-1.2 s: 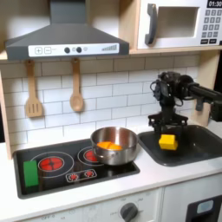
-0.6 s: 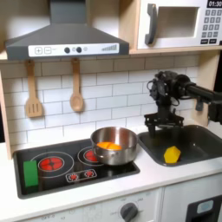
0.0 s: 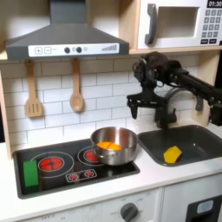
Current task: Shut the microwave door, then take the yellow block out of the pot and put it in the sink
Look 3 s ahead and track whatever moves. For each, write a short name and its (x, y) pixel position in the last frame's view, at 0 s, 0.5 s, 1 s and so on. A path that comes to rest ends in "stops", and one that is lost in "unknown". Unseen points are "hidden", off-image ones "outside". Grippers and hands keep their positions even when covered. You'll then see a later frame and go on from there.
gripper: (143, 114) (126, 113) (115, 129) (115, 139) (108, 142) (106, 144) (107, 150)

